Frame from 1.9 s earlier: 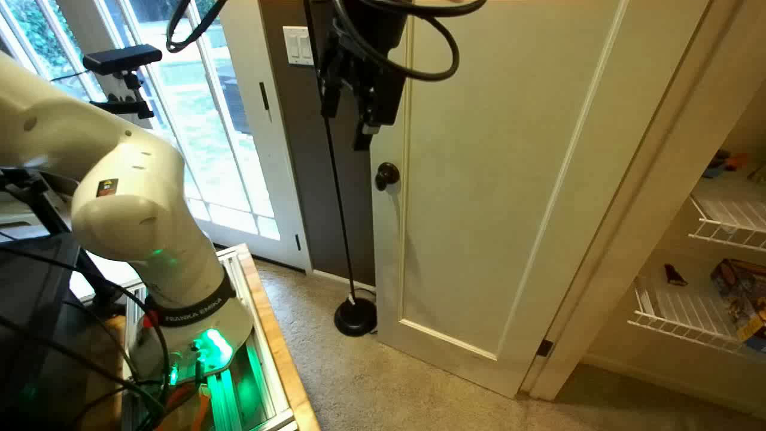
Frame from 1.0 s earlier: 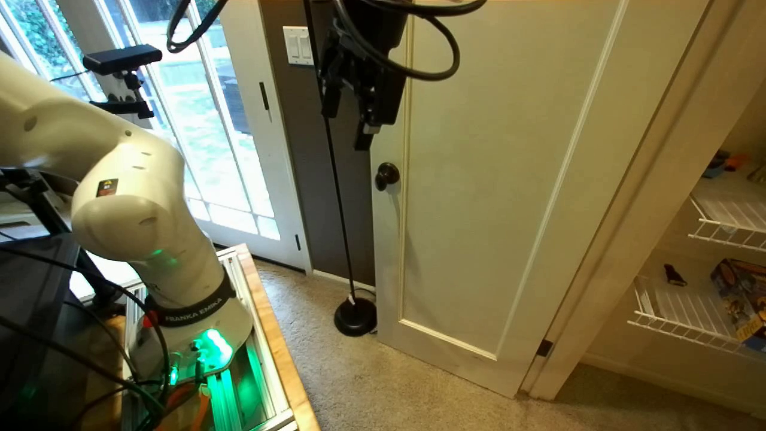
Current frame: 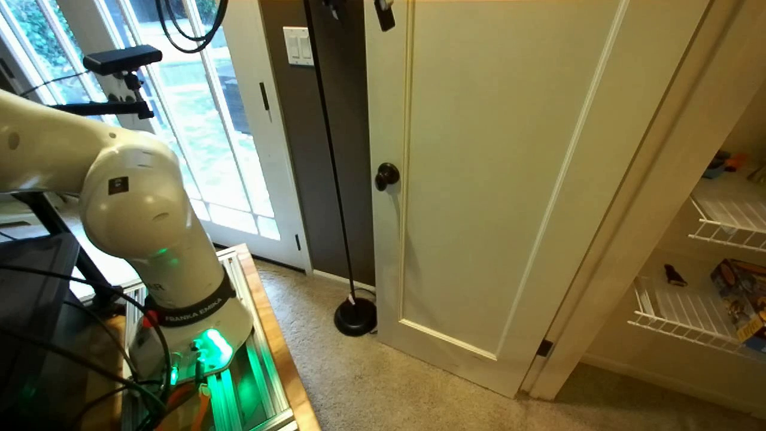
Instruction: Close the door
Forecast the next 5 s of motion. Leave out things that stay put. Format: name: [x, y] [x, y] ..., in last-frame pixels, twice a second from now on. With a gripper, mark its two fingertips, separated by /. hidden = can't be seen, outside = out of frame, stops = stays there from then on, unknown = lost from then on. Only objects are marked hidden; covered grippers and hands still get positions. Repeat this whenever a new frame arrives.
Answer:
gripper: [389, 27]/[353, 33] [368, 1]/[335, 23] outside/[318, 33] outside/[319, 33] outside/[316, 33] outside/[300, 32] outside/[313, 10] outside outside/[343, 1] outside/[346, 7] outside/[351, 10]

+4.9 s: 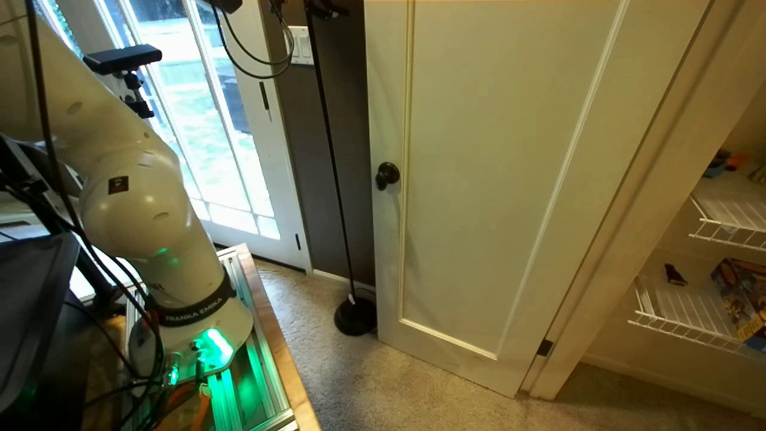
white door with dark knob: [503, 175] [503, 175] [503, 175] [502, 176] [502, 177] [500, 179] [496, 184] [495, 190] [504, 195] [523, 195] [540, 198]
gripper: outside/[349, 9] outside/[361, 11] outside/[371, 12] outside/[376, 13] outside/[375, 14] outside/[369, 17] outside/[359, 22] outside/[412, 56] [425, 3]/[416, 60] [435, 5]/[424, 63] [491, 18]/[477, 83]

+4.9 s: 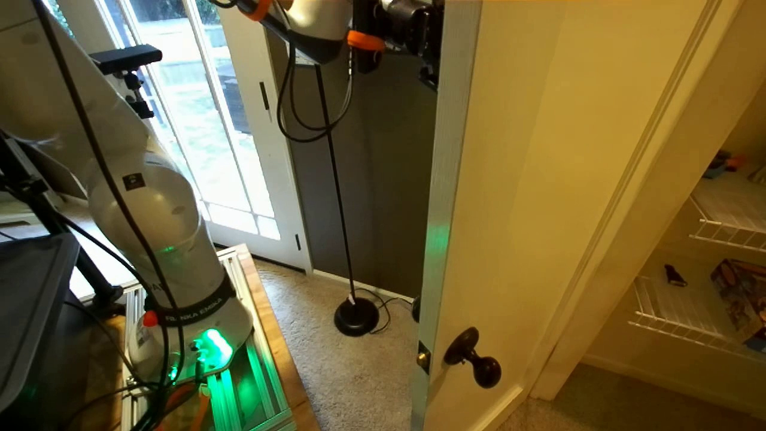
white door with dark knob: [539, 198] [551, 198] [549, 198] [548, 198] [602, 200] [659, 203] [676, 216] [679, 223] [678, 222] [682, 238] [687, 263]
gripper: [486, 15]/[472, 80] [513, 46]/[497, 113] [525, 102]/[501, 169] [553, 128]/[524, 200] [599, 137]/[569, 214] [644, 152]/[613, 234] [623, 168]/[591, 245] [591, 260]/[555, 308] [573, 323]/[562, 336] [602, 350]/[601, 350] [677, 389]/[677, 389]

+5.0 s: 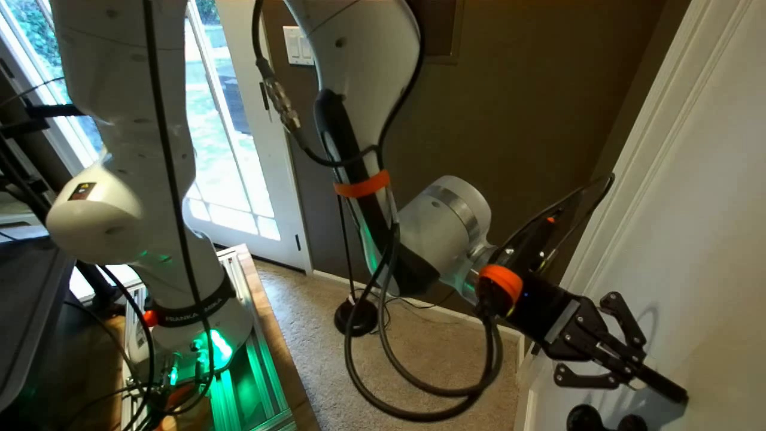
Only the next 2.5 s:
white door with dark knob: [687, 263] [691, 272] [693, 279] stops
gripper: [677, 389]/[677, 389] [718, 404]/[718, 405] [749, 414]/[749, 415] [705, 372]/[704, 373] [586, 305]/[572, 320] [481, 339]/[436, 356]

